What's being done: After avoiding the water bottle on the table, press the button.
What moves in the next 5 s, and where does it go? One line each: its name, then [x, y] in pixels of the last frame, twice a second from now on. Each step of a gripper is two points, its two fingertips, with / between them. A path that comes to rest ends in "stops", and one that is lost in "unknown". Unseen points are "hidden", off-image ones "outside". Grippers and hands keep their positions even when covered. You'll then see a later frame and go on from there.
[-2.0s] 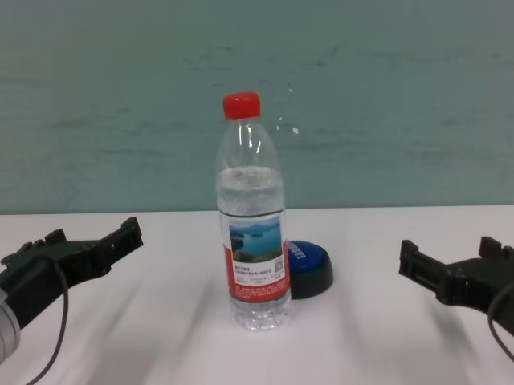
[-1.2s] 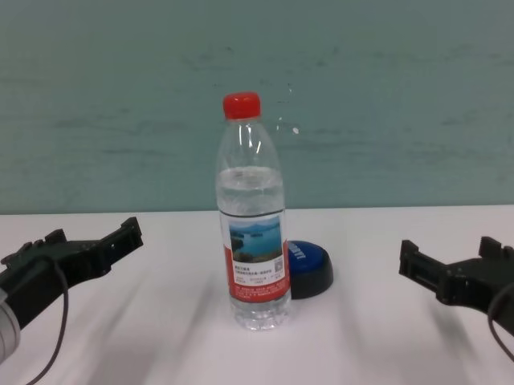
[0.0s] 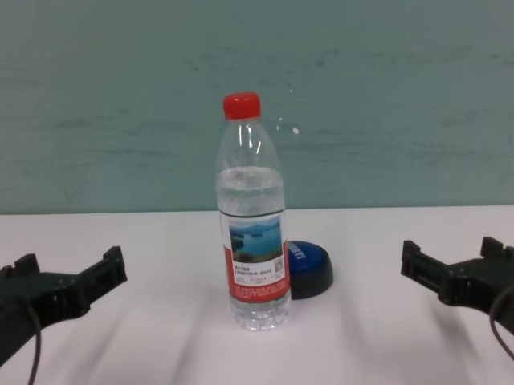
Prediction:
robot's left gripper: [18, 239]/[103, 252] [47, 259]/[134, 282] [80, 268]/[161, 303] [82, 247]/[156, 286] [93, 232]/[162, 271] [98, 229]/[165, 269] [96, 227]/[163, 267] [81, 221]/[147, 266] [16, 217]/[81, 264] outside/[39, 243] [4, 166]/[56, 205]

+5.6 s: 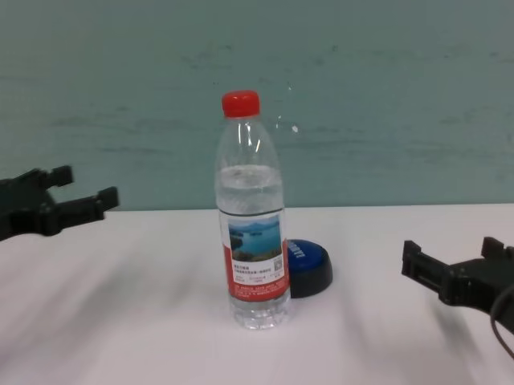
robot's left gripper: [66, 147]/[111, 182] [116, 146]/[157, 181] [144, 153]/[184, 188] [150, 158]/[189, 193] [136, 161]/[177, 196] [97, 153]/[146, 189] [66, 148]/[126, 182] [74, 169]/[141, 199] [113, 205]/[185, 236] [143, 234]/[217, 267] [143, 246]/[220, 281]

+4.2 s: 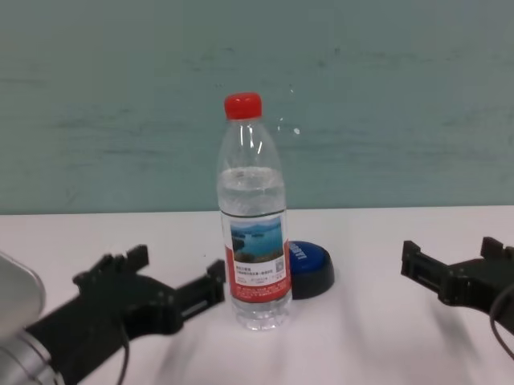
robot's left gripper: [131, 223]/[204, 254] [147, 242]/[223, 276] [132, 248]/[210, 283] [114, 248]/[195, 283] [91, 252]/[175, 289] [42, 242]/[131, 279] [16, 244]/[105, 277] [16, 246]/[103, 278] [15, 246]/[103, 279] [19, 241]/[106, 275] [43, 227]/[128, 264]

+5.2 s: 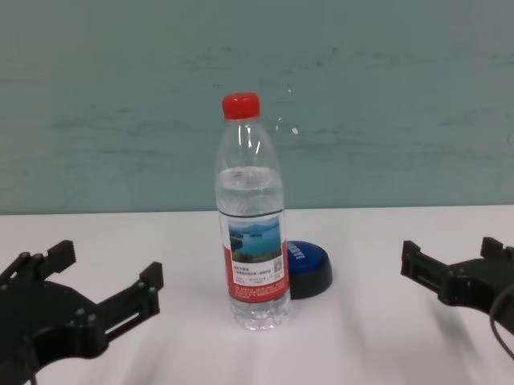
robot's left gripper: [52, 226]/[136, 264] [66, 233]/[148, 271] stops
robot's right gripper: [411, 231]/[486, 230] [411, 231]/[486, 230] [411, 227]/[486, 225] [417, 217]/[493, 214] [431, 217]/[504, 207] [430, 234]/[497, 214] [423, 268]/[488, 243] [419, 283]/[485, 255] [413, 278]/[480, 249] [409, 256]/[475, 234] [402, 249]/[466, 231]

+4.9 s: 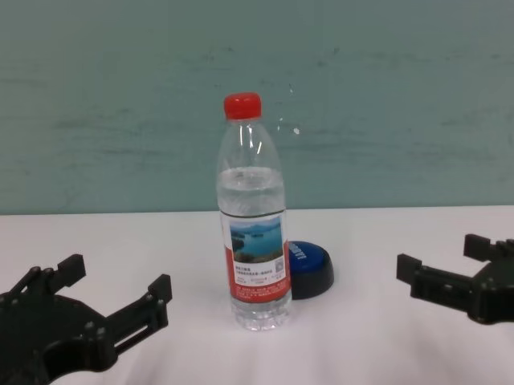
robot's right gripper: [403, 248]/[467, 230] [401, 252]/[465, 232] [401, 247]/[466, 226] [400, 214]/[462, 198] [392, 185]/[450, 171] [373, 181]/[425, 167] [364, 185]/[411, 170] [361, 192]/[408, 176] [355, 197]/[403, 181] [338, 196]/[386, 182] [320, 198]/[368, 184]

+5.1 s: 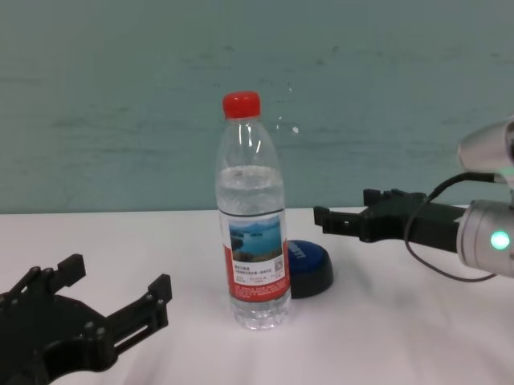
robot's right gripper: [318, 199]/[366, 185] [312, 204]/[360, 189] [309, 209]/[356, 194] [303, 217]/[350, 203] [303, 231]/[349, 216] [304, 228]/[351, 214] [307, 195]/[356, 182] [330, 172]/[380, 162] [374, 161]/[427, 152] [411, 159]/[468, 152] [428, 168]/[489, 163]

